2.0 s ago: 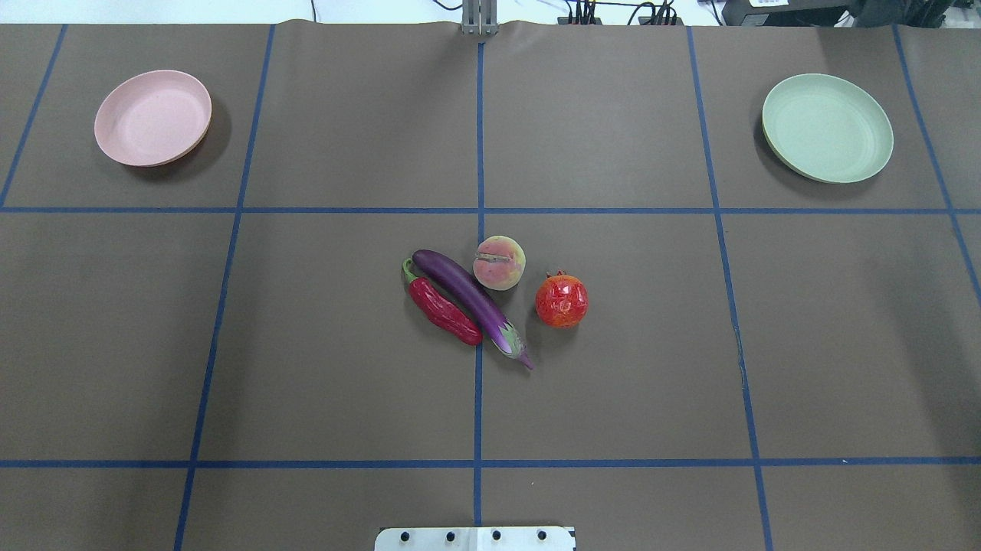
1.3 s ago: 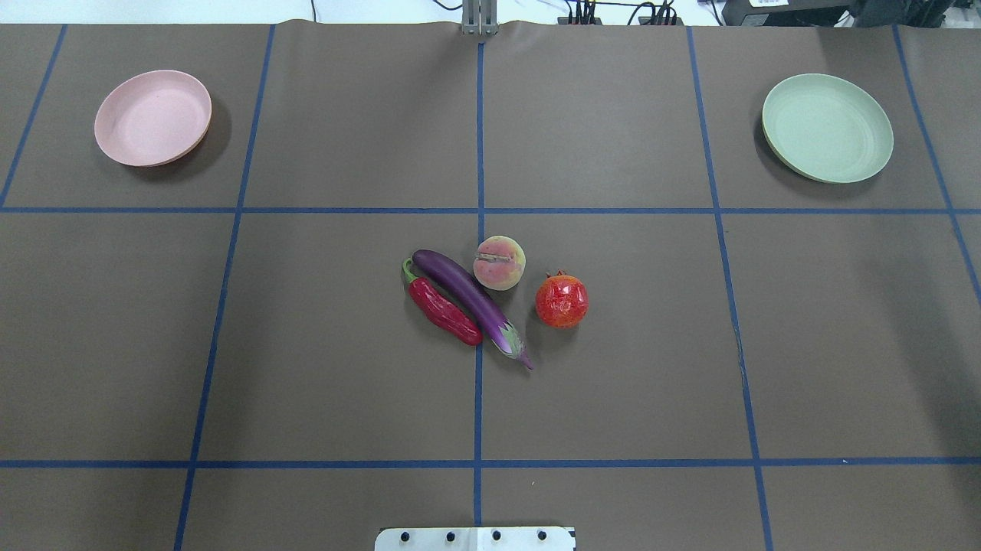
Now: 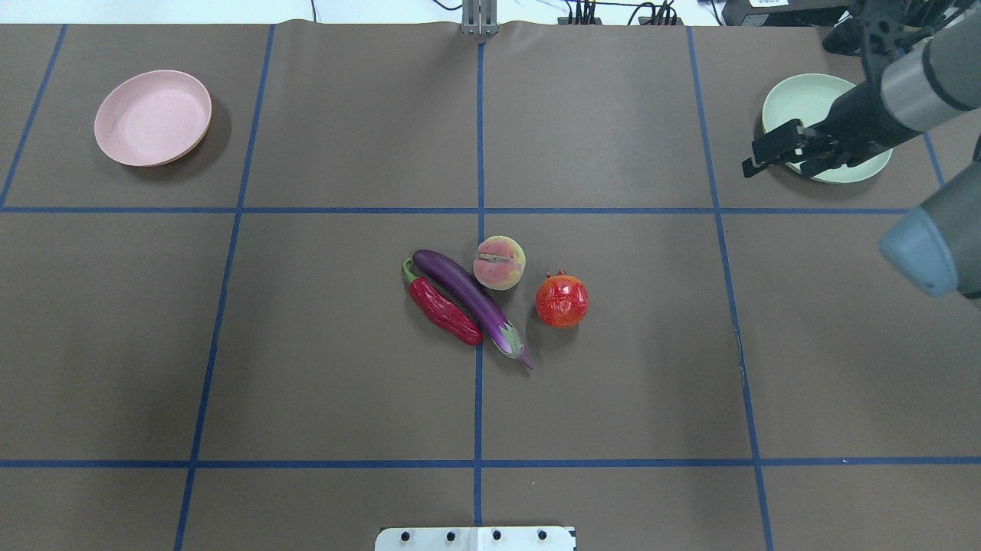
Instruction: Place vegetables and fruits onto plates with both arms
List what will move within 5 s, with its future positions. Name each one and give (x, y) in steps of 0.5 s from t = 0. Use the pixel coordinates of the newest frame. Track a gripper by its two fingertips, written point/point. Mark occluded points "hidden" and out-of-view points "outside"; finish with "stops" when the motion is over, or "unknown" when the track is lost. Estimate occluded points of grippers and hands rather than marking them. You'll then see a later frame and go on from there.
red pomegranate: (561, 302) (561, 302) (561, 302) (561, 302) (561, 302) (561, 302) (568, 290) (607, 244) (694, 170) (772, 138) (815, 130)
robot's right gripper: (743, 174)/(797, 175) (558, 238)/(619, 247) (513, 278)/(571, 287) (539, 283)/(598, 285) (539, 296)/(598, 297) (538, 308)/(596, 308) (541, 307)/(588, 307) (567, 251)/(616, 251) (665, 181)/(713, 174) (752, 148)/(795, 136) (800, 144)/(836, 132)

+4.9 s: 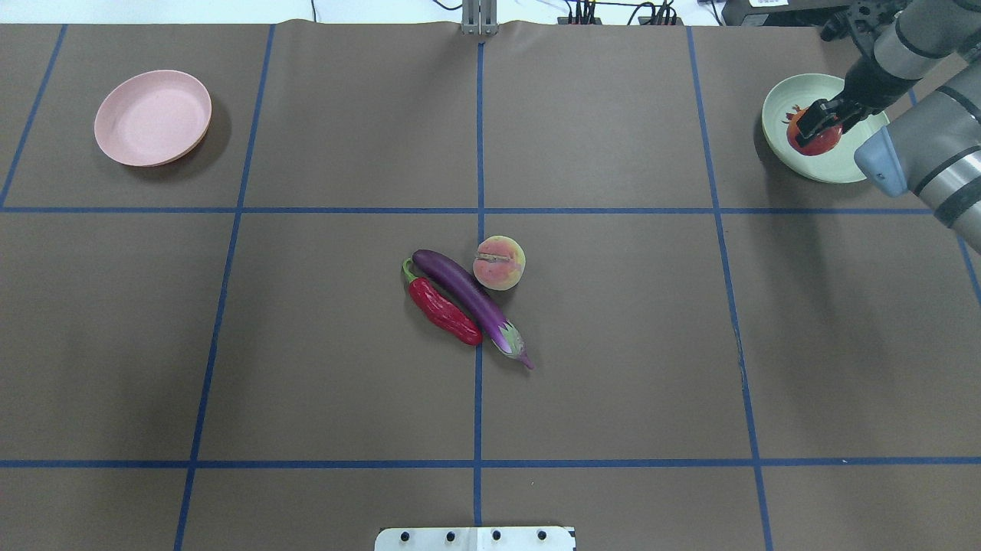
peach: (498, 262) (498, 262) (498, 262) (498, 262) (498, 262) (498, 262) (498, 262) (498, 262) (526, 234) (567, 193) (608, 152)
robot's right gripper: (797, 143)/(833, 131) (803, 141)/(849, 126) (741, 116)/(791, 110) (591, 146)/(646, 153) (481, 201)/(538, 212) (469, 241)/(526, 250) (470, 261)/(526, 267) (475, 262)/(530, 268) (477, 269)/(528, 274) (486, 247)/(531, 248) (559, 165)/(605, 160)

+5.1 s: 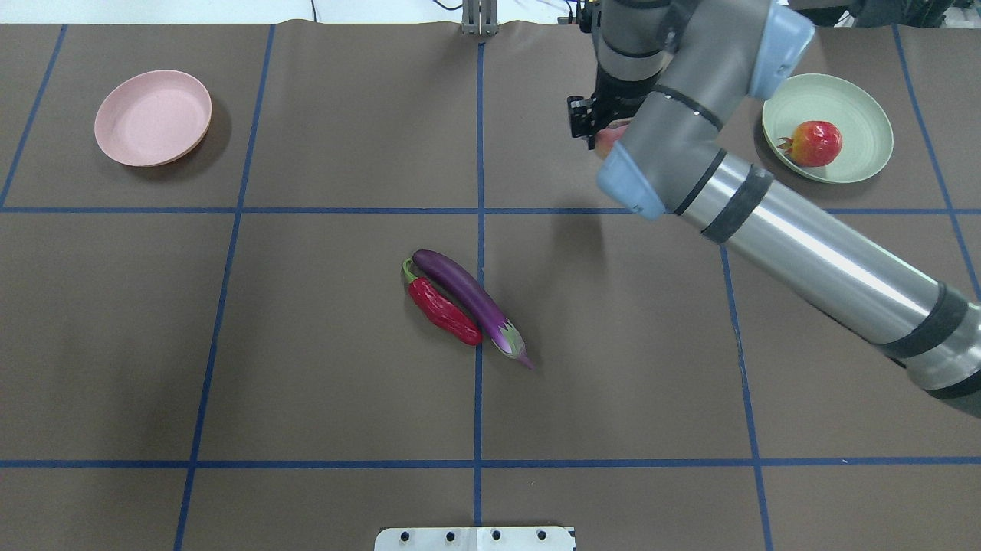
peach: (619, 141) (740, 96) (823, 83) (840, 103) (839, 119) hidden hidden (835, 118) stops
robot's left gripper: outside outside outside outside outside outside (33, 153)/(90, 153) (227, 210)/(285, 195) (358, 286)/(415, 262) (401, 306)/(452, 278) (400, 312)/(450, 285)
robot's right gripper: (591, 147)/(637, 140) (717, 105)/(759, 93) (812, 94)/(847, 81) (831, 114)/(863, 100) (810, 97)/(855, 83) (749, 89)/(798, 82) (740, 96)/(789, 90) (748, 104)/(798, 99) (750, 107)/(801, 102) (749, 111)/(799, 105) (743, 115)/(793, 109)

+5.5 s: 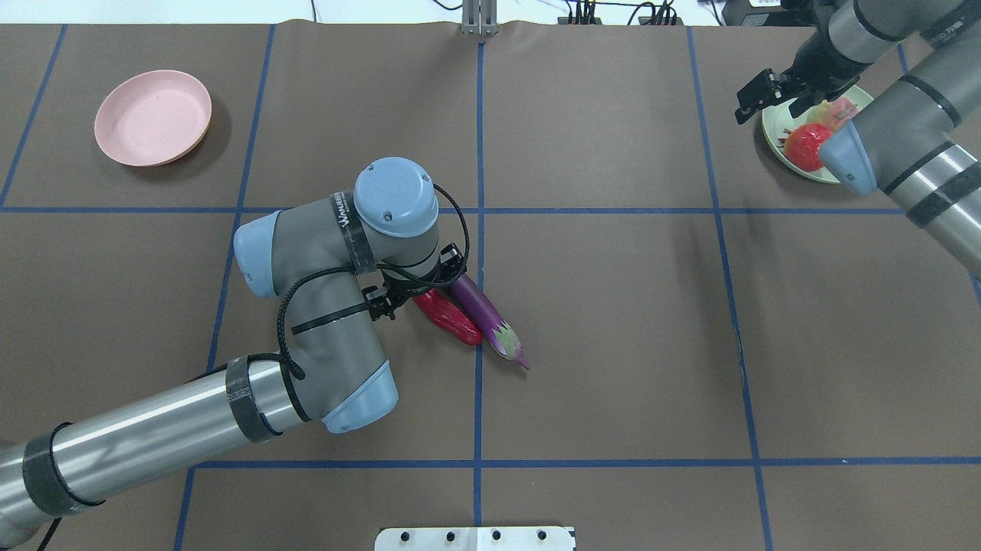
red chili pepper: (441, 308) (441, 308) (441, 308) (441, 308) (441, 308) (441, 308) (441, 308) (440, 312) (440, 317) (405, 304) (307, 237)
robot's left gripper: (394, 315)/(445, 289) (396, 316)/(447, 290) (400, 315)/(445, 292) (407, 314)/(440, 298) (411, 314)/(444, 298) (412, 314)/(445, 298) (413, 314)/(445, 297) (415, 314)/(447, 297) (423, 310)/(440, 301) (396, 296)/(415, 289) (293, 218)/(314, 214)

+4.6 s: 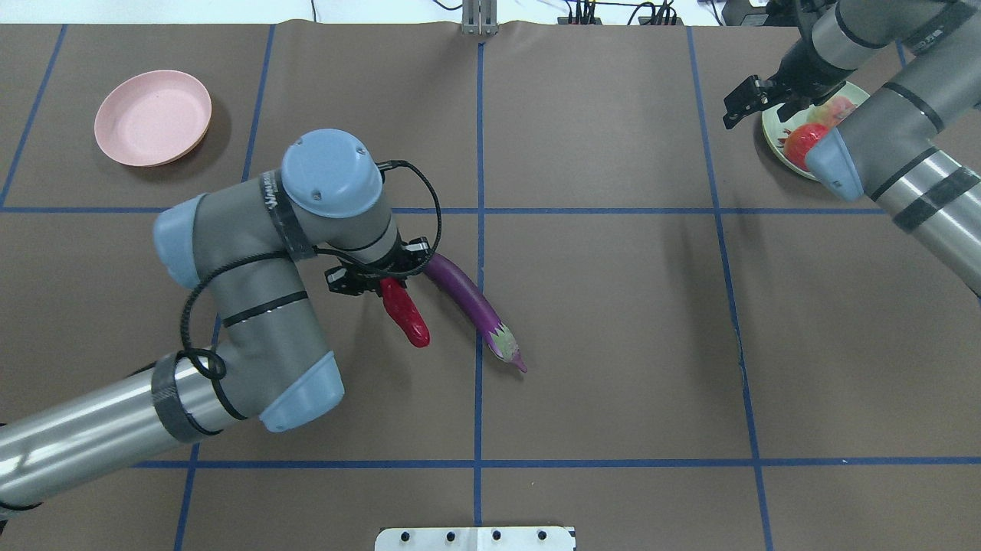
red chili pepper: (398, 302) (285, 221) (157, 135) (86, 111) (108, 104) (132, 110) stops
robot's left gripper: (382, 289)/(401, 282) (274, 201)/(295, 198) (148, 116)/(169, 116) (82, 97)/(102, 98) (92, 83)/(112, 82) (111, 67)/(160, 66) (194, 103)/(250, 90) (345, 212)/(399, 191) (422, 254)/(473, 227) (439, 277)/(487, 250) (437, 292)/(482, 268)
robot's right gripper: (727, 125)/(776, 119) (723, 125)/(773, 119) (728, 125)/(778, 120) (792, 117)/(845, 110) (960, 169)/outside outside outside stops

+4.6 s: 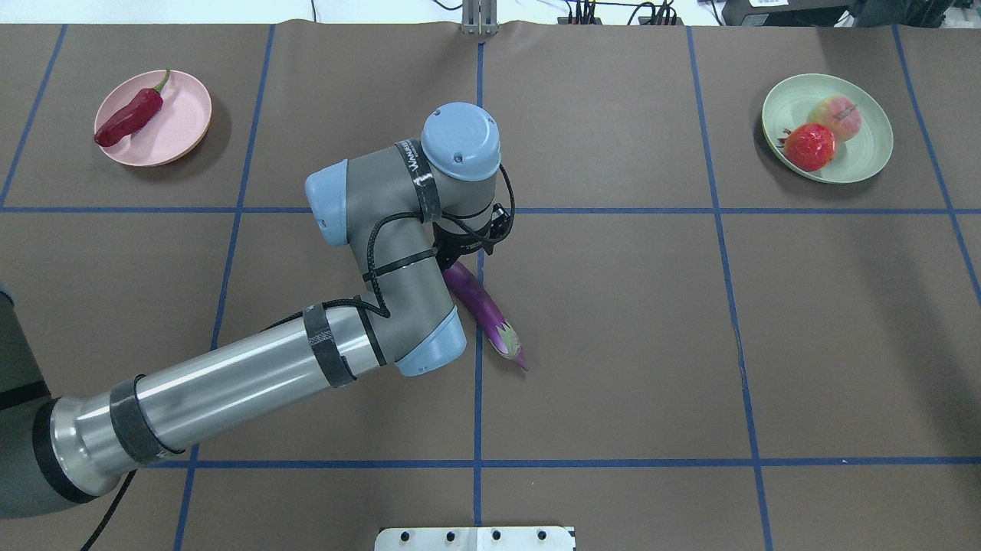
purple eggplant: (474, 300) (473, 300) (472, 300) (462, 273) (399, 205) (244, 131) (147, 95) (149, 111) (163, 123) stops
robot's left gripper: (439, 281)/(486, 254) (437, 293)/(481, 269) (445, 291)/(473, 276) (450, 267)/(471, 256) (393, 182)/(418, 178) (247, 97)/(270, 107) (153, 73)/(167, 88) (157, 86)/(177, 102) (150, 79)/(192, 109) (108, 71)/(154, 99) outside/(19, 91)

